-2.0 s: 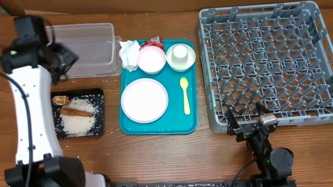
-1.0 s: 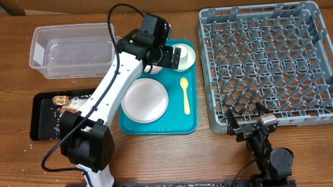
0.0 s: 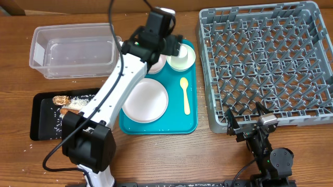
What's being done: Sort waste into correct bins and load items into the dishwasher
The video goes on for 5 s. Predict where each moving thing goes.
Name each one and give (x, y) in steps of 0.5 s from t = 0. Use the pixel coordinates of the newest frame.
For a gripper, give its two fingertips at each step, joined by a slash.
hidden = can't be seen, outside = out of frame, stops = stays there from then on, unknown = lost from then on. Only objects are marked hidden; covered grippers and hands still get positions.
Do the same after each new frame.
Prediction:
robot's left gripper: (147, 35)/(173, 39) (80, 41)/(104, 31) (68, 51)/(91, 38) stops
robot's right gripper: (229, 109)/(256, 102) (229, 109)/(256, 102) (233, 106)/(261, 98) (245, 116)/(279, 101) (248, 60)/(283, 52) (206, 32)/(229, 30) (181, 42)/(203, 39) (170, 42)/(193, 42) (170, 49)/(193, 51) (172, 52)/(191, 54) (174, 52)/(190, 53)

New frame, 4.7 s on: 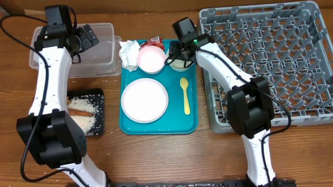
pale green-white bowl: (181, 57) (181, 57) (181, 57) (181, 57) (181, 57) (181, 57) (181, 57) (181, 57) (181, 57) (188, 51) (212, 26)
robot's right gripper: (174, 52)/(190, 54) (174, 50)/(190, 51) (206, 4)/(224, 8) outside/(322, 7) (266, 1)/(282, 13) (159, 33)/(182, 31) (164, 42)/(180, 43) (169, 44)/(179, 48) (169, 49)/(176, 52) (171, 47)/(172, 47) (197, 14)/(197, 14)

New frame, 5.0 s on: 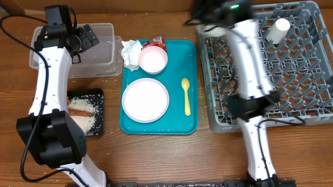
pale green-white bowl: (214, 24) (256, 23) (279, 31) (280, 48) (280, 58) stops
robot's right gripper: (205, 13)/(205, 13) (304, 13)/(304, 13) (266, 27)/(266, 27) (288, 37)/(288, 43) (316, 29)/(327, 46) (281, 51)/(281, 51) (299, 53)/(299, 53) (249, 29)/(264, 38) (147, 52)/(165, 48) (135, 71)/(148, 64) (142, 70)/(148, 66)

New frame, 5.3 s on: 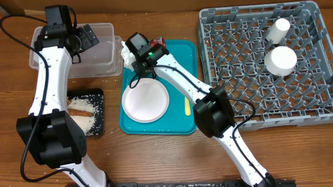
pink bowl: hidden (274, 30) (295, 47) (285, 62) (284, 80) (287, 86) (291, 93) (292, 95) (292, 95) (290, 98) (290, 98)
robot's right gripper: (146, 67)/(146, 67) (188, 24)/(188, 24) (302, 40)/(302, 40) (273, 50)/(273, 50) (292, 67)/(292, 67) (329, 67)/(329, 73) (312, 61)/(316, 65) (304, 90)/(304, 90) (305, 86)/(305, 86) (305, 91)/(305, 91) (215, 34)/(239, 42)

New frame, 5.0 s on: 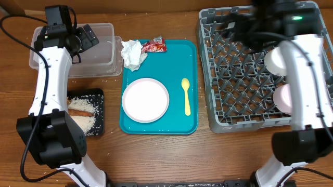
yellow spoon: (186, 96) (186, 96) (186, 96) (186, 96) (201, 77) (220, 53) (228, 38) (213, 39) (210, 39) stops
robot's right gripper: (215, 34)/(239, 42) (181, 76)/(190, 76) (178, 85)/(190, 84) (179, 86)/(191, 86) (183, 87)/(189, 87) (192, 56)/(198, 56) (227, 16)/(234, 16) (215, 14)/(228, 14) (190, 31)/(202, 31) (159, 82)/(172, 78) (167, 96)/(171, 95)

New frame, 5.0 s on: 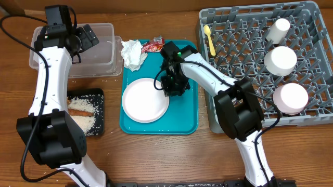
pale pink plate: (145, 100) (146, 83) (231, 19) (248, 16) (244, 20) (240, 28) (237, 36) (234, 34) stops
robot's left gripper: (69, 52)/(91, 38) (69, 52)/(92, 38) (69, 52)/(91, 38) (69, 52)/(91, 38) (69, 52)/(92, 38) (70, 51)/(92, 38) (70, 51)/(92, 38) (70, 51)/(92, 38) (70, 51)/(92, 38) (70, 51)/(92, 38) (102, 53)/(117, 36)
robot's right gripper: (167, 96)/(171, 95) (173, 76)/(173, 76) (273, 17)/(273, 17) (275, 21)/(275, 21) (268, 22)/(268, 22) (233, 26)/(250, 27) (219, 15)/(245, 20) (151, 23)/(174, 22) (157, 30)/(182, 29) outside (323, 1)/outside

